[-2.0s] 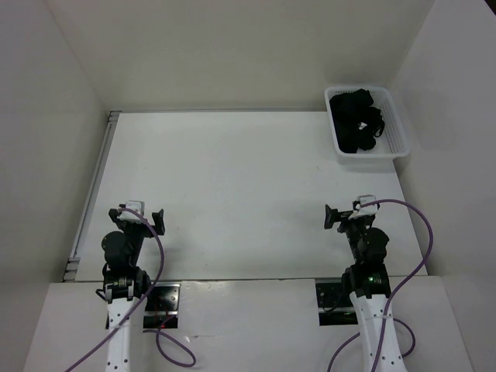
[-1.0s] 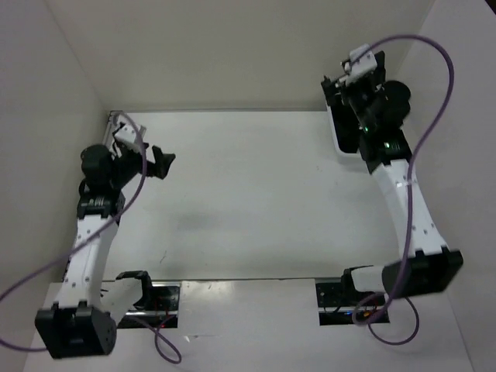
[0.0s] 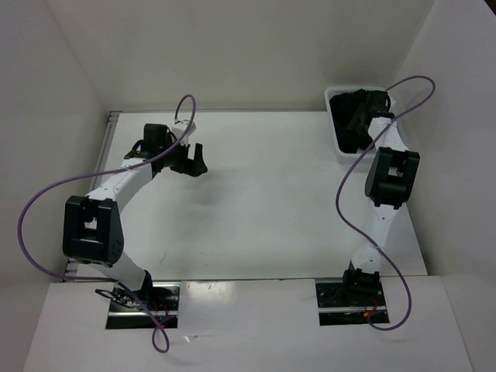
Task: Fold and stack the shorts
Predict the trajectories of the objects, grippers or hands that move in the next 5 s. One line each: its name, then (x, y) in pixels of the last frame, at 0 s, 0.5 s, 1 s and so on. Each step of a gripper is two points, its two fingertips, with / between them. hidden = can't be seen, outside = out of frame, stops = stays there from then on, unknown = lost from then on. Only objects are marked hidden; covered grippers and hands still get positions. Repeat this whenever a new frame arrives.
black shorts: (355, 120) (355, 120) (353, 115) (329, 86) (265, 96) (243, 186) (243, 186) (243, 186) (243, 186) (256, 187) (279, 189)
robot's left gripper: (188, 163)/(207, 169) (188, 164)/(207, 170) (184, 161)/(204, 169) (178, 157)/(199, 167) (148, 156)/(173, 163) (151, 168)/(175, 175) (151, 182)/(175, 189) (140, 182)/(166, 187) (142, 186)/(167, 190) (163, 192)/(185, 197) (217, 191)/(235, 205)
robot's right gripper: (354, 131)/(373, 140) (361, 139)/(361, 139) (358, 94)/(358, 94) outside (267, 5)/(285, 8) (252, 112)/(277, 109) (206, 167)/(224, 153) (202, 181)/(215, 169) (212, 180)/(212, 180) (253, 144)/(253, 144) (299, 168)/(299, 168)

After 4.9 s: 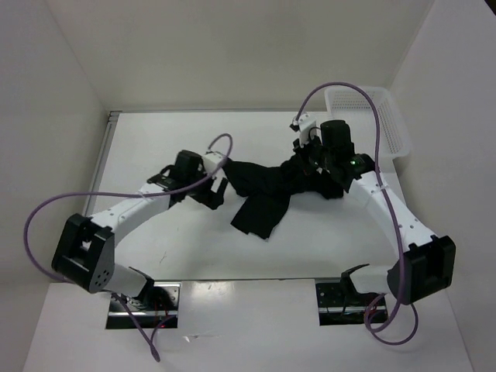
black shorts: (277, 188) (283, 191) (283, 191) (285, 189) (250, 122) (242, 162) (249, 176) (251, 177) (251, 177) (251, 177) (237, 144)
robot's left gripper: (204, 189)/(223, 201) (215, 145)/(235, 155) (234, 155)/(250, 164) (251, 176)/(251, 176) (197, 81)/(197, 81) (195, 175)/(205, 180) (182, 184)/(196, 189) (194, 196)/(208, 199) (185, 200)/(200, 204) (196, 202)/(196, 202) (183, 122)/(183, 122)
robot's right gripper: (294, 160)/(294, 160) (303, 169)/(303, 169) (308, 169)/(308, 169) (310, 168)/(310, 168) (309, 91)/(309, 91) (294, 172)/(294, 172) (312, 191)/(319, 183) (308, 199)/(317, 191) (307, 204)/(316, 196) (308, 209)/(312, 205) (294, 138)/(294, 138)

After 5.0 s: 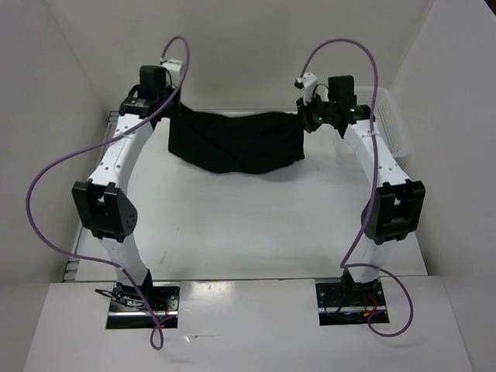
black shorts: (236, 141) (235, 170) (239, 188) (237, 195) (236, 195) (236, 194) (236, 191) (236, 189) (239, 188) (245, 181) (246, 178)
robot's left gripper: (177, 110)/(177, 110) (168, 194)/(168, 194) (169, 228)/(169, 228) (162, 197)/(173, 199) (166, 191)/(180, 195) (176, 188)/(176, 188) (170, 180)/(177, 182) (186, 196)/(194, 201) (174, 235)/(182, 241) (164, 229)/(171, 235) (193, 193)/(202, 199)
robot's right gripper: (295, 123)/(295, 123) (295, 194)/(295, 194) (310, 223)/(310, 223) (318, 202)/(325, 186) (298, 229)/(298, 215) (302, 220)/(302, 220) (308, 239)/(306, 216) (280, 202)/(285, 188) (290, 195)/(294, 191) (300, 177)/(304, 174) (286, 159)/(290, 155)

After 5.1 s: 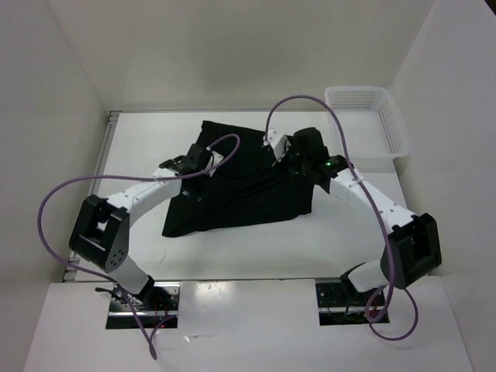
black shorts: (246, 178) (243, 179) (243, 179) (243, 182) (243, 182) (242, 182) (238, 182) (238, 182) (238, 182) (239, 179) (246, 165)
robot's left gripper: (189, 192)/(198, 197) (180, 182)/(189, 186) (174, 188)/(183, 191) (183, 164)/(196, 168) (192, 151)/(204, 154) (195, 153)/(195, 153) (176, 168)/(178, 169) (182, 114)/(194, 116) (191, 125)/(205, 127) (203, 128)/(203, 128) (190, 88)/(190, 88)
robot's right gripper: (280, 170)/(281, 169) (297, 211)/(297, 211) (304, 214)/(304, 214) (273, 163)/(275, 159) (283, 138)/(288, 136) (294, 142)/(303, 140) (295, 149)/(307, 146) (293, 150)/(306, 146) (294, 152)/(307, 148) (298, 152)/(298, 152) (302, 123)/(302, 123)

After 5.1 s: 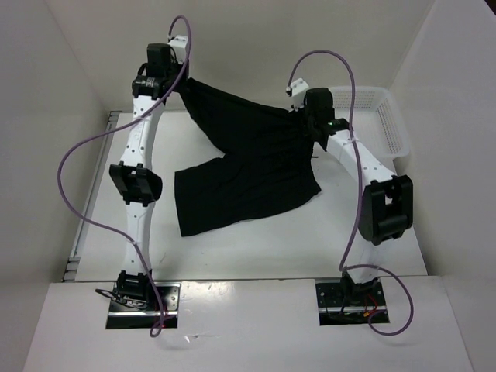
black shorts: (247, 162) (245, 189) (248, 198) (247, 195) (246, 187) (245, 195) (245, 201) (245, 202) (246, 201) (250, 200) (250, 198)
robot's left gripper: (188, 83)/(188, 83) (193, 152)/(193, 152) (180, 203)/(180, 203) (181, 179)/(181, 179) (180, 120)/(180, 120) (183, 191)/(183, 191) (179, 227)/(188, 231) (171, 171)/(183, 174) (177, 177)/(192, 180) (183, 182)/(197, 186) (191, 191)/(196, 193)
robot's right gripper: (304, 122)/(304, 122) (302, 155)/(302, 155) (303, 195)/(303, 195) (293, 171)/(293, 171) (306, 134)/(306, 134) (305, 171)/(305, 171) (304, 205)/(307, 194) (295, 188)/(303, 174) (305, 198)/(322, 189) (311, 195)/(330, 187) (314, 194)/(334, 186)

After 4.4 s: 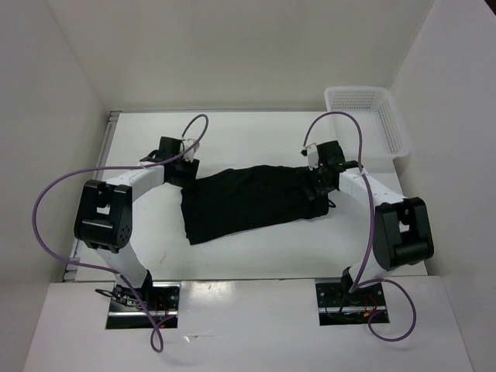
black shorts: (250, 200) (250, 199) (251, 197) (251, 196) (251, 196) (252, 194) (252, 190) stops
robot's left gripper: (183, 182)/(195, 185) (189, 190)/(198, 193) (190, 183)/(190, 183) (177, 165)/(196, 170) (201, 206)/(213, 214) (192, 222)/(202, 228) (187, 206)/(196, 211) (194, 166)/(206, 171) (183, 182)/(195, 186) (175, 187)/(185, 190) (162, 195)/(172, 197)
robot's right gripper: (309, 196)/(327, 187) (314, 194)/(333, 186) (323, 203)/(323, 203) (310, 203)/(326, 193) (309, 173)/(317, 169) (313, 166)/(313, 166) (312, 160)/(314, 160) (309, 177)/(328, 175) (305, 189)/(323, 186) (308, 189)/(320, 187) (313, 187)/(314, 187)

